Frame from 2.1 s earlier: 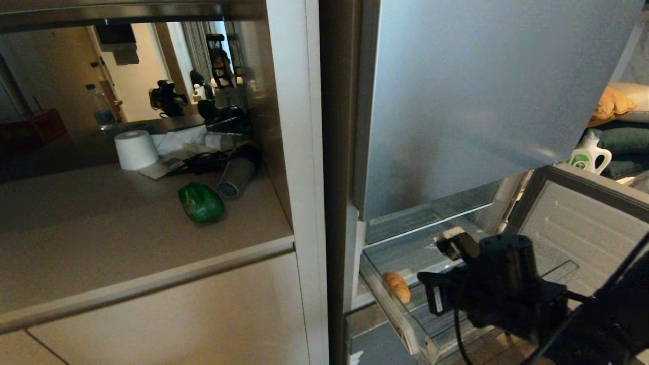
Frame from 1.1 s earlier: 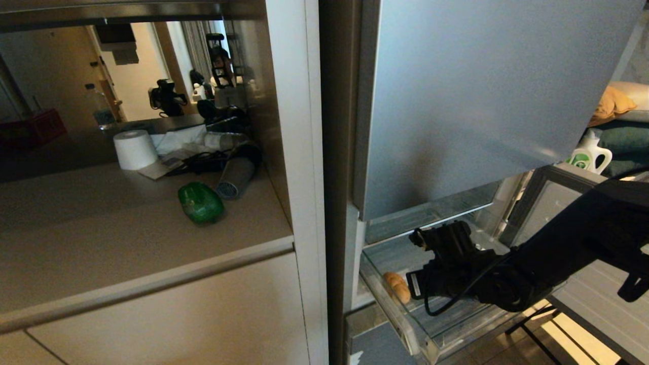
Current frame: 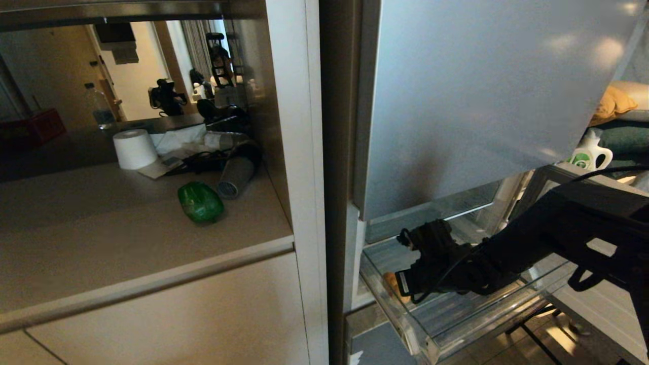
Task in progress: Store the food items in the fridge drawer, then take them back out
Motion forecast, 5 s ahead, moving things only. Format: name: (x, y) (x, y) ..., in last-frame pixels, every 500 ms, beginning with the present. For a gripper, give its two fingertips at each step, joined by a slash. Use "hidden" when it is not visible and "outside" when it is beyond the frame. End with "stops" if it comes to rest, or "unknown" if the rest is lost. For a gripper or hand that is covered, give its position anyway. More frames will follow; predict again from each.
robot's right gripper: (402, 278)/(402, 278) (398, 282)/(399, 282) (399, 288)/(400, 287) (411, 276)/(412, 276) (408, 270)/(409, 270) (403, 277)/(404, 277) (393, 284)/(413, 283) (391, 282)/(421, 280) (395, 286)/(429, 283) stops

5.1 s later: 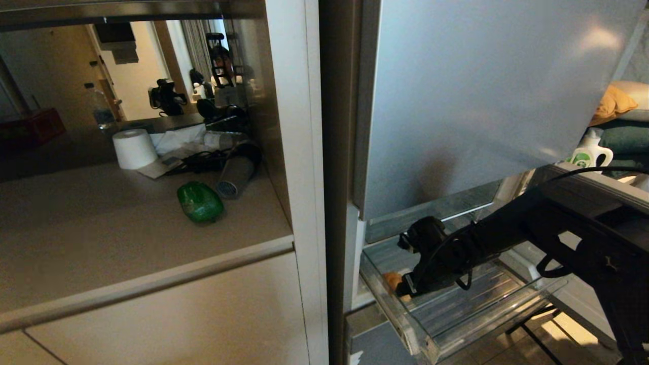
yellow-brown potato: (399, 287) (399, 287) (396, 285) (396, 283) (399, 283) (402, 285) (403, 287) (401, 286) (400, 284) (397, 279) (393, 273)
robot's right gripper: (396, 291)/(430, 281) (395, 291)/(428, 279) (387, 290)/(418, 275) (386, 291)/(417, 276) (400, 286)/(433, 275) (397, 286)/(430, 274) (390, 289)/(422, 276) (391, 292)/(423, 280) (394, 293)/(422, 282) (410, 289)/(411, 288) (412, 286)/(412, 286)

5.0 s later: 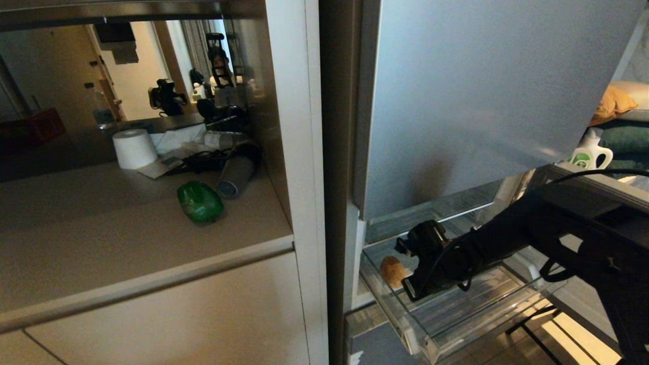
yellow-brown potato: (393, 273) (395, 280) (396, 281) (396, 281) (397, 280) (398, 280) (398, 279) (398, 279) (398, 277) (400, 275) (414, 272)
robot's right gripper: (412, 286)/(412, 286) (406, 272)/(409, 270) (390, 274)/(411, 266) (380, 276)/(408, 266) (383, 279)/(414, 269) (387, 283)/(419, 272) (386, 282)/(418, 270) (385, 283)/(418, 272) (393, 281)/(412, 274) (395, 281)/(415, 274) (404, 278)/(426, 270)

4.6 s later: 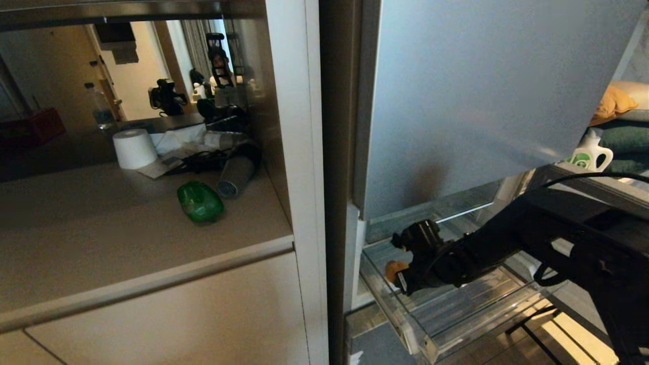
yellow-brown potato: (401, 275) (417, 272) (434, 269) (453, 273) (472, 282) (486, 291) (484, 301) (458, 301) (402, 265) (349, 216) (324, 201)
clear plastic fridge drawer: (459, 283) (459, 283) (459, 283) (459, 283) (459, 283) (468, 289) (523, 317) (578, 335) (598, 339) stops
robot's right gripper: (396, 280)/(416, 273) (407, 277)/(429, 269) (426, 279)/(450, 269) (456, 284)/(481, 271) (475, 294)/(501, 280) (481, 303)/(507, 288) (478, 315)/(503, 298) (462, 324)/(485, 301) (401, 279)/(423, 256) (335, 221)/(361, 209) (320, 215)/(345, 205)

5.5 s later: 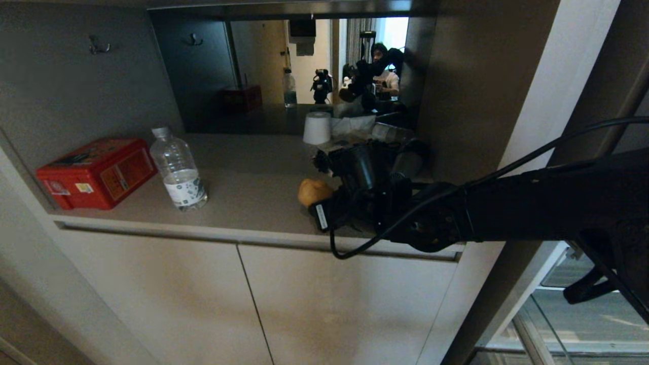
yellow-brown potato: (316, 195) (319, 181) (318, 180) (317, 180) (318, 184) (319, 187) (325, 186) (333, 183) stops
robot's right gripper: (312, 205)/(336, 196) (316, 190)/(341, 183) (311, 186)/(336, 179) (312, 191)/(336, 184) (313, 195)/(337, 187) (313, 198)/(337, 190) (309, 199)/(342, 189) (306, 191)/(346, 180) (305, 180)/(351, 168) (339, 209)/(355, 202) (439, 282)/(440, 281)

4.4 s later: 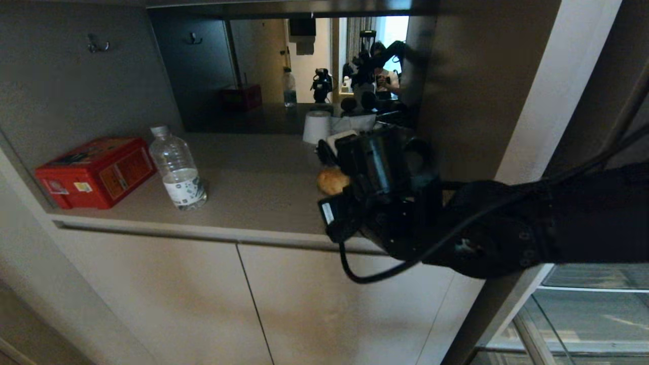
yellow-brown potato: (334, 182) (334, 182) (334, 182) (330, 183) (301, 186) (201, 200) (95, 227) (89, 228) stops
clear plastic fridge drawer: (598, 339) (598, 339) (598, 339) (594, 337) (571, 330) (495, 308) (421, 282) (417, 280) (417, 280) (413, 276) (393, 260)
robot's right gripper: (326, 198)/(352, 188) (417, 268)/(418, 267) (497, 320)/(499, 320) (513, 328)/(514, 328) (516, 334)/(518, 334) (522, 338)/(523, 338) (538, 326)/(539, 326) (522, 331)/(524, 331) (486, 319)/(487, 319) (450, 288)/(451, 288) (421, 261)/(421, 261)

